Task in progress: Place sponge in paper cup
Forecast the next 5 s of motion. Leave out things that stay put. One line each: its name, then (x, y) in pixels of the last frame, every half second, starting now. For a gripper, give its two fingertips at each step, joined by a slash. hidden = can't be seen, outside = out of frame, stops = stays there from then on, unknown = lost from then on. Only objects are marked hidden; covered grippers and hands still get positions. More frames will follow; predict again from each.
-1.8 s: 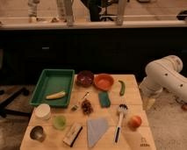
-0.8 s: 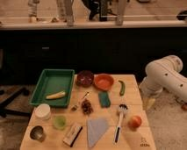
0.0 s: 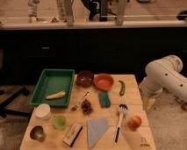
robot's right gripper: (145, 109)/(139, 88) (145, 109)/(139, 88) (145, 109)/(139, 88) (142, 108)/(128, 90) (136, 106)/(118, 92) (136, 106)/(118, 93) (134, 105)/(113, 97) (127, 100)/(107, 98) (120, 98)/(100, 100) (118, 98)/(99, 101) (117, 99)/(99, 100)

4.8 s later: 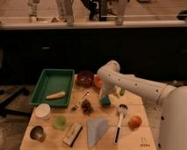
green sponge: (104, 100) (104, 100) (104, 100) (104, 100) (104, 100) (104, 100) (104, 99) (106, 97) (108, 96) (105, 99) (101, 103)
robot's right gripper: (118, 98)/(99, 100) (115, 100)/(98, 102) (114, 101)/(96, 104) (112, 101)/(95, 105) (111, 101)/(94, 104) (109, 100)/(95, 103) (105, 100)/(101, 101) (106, 97)/(105, 97) (107, 97)/(106, 97) (105, 100)/(103, 100) (100, 103)/(99, 103)

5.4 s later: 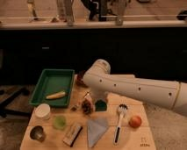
green sponge: (101, 104) (98, 104) (85, 104) (74, 103) (71, 104) (68, 104) (66, 104) (61, 104) (55, 104) (51, 106) (47, 107)
robot's right gripper: (100, 104)/(98, 104) (97, 104)/(96, 104) (84, 104)/(83, 104) (74, 103)/(72, 104) (66, 104)/(65, 105) (66, 104)/(65, 105) (66, 104)/(65, 105) (60, 103)/(59, 104) (53, 104)/(52, 104) (49, 105)/(48, 106) (46, 107)/(44, 108)

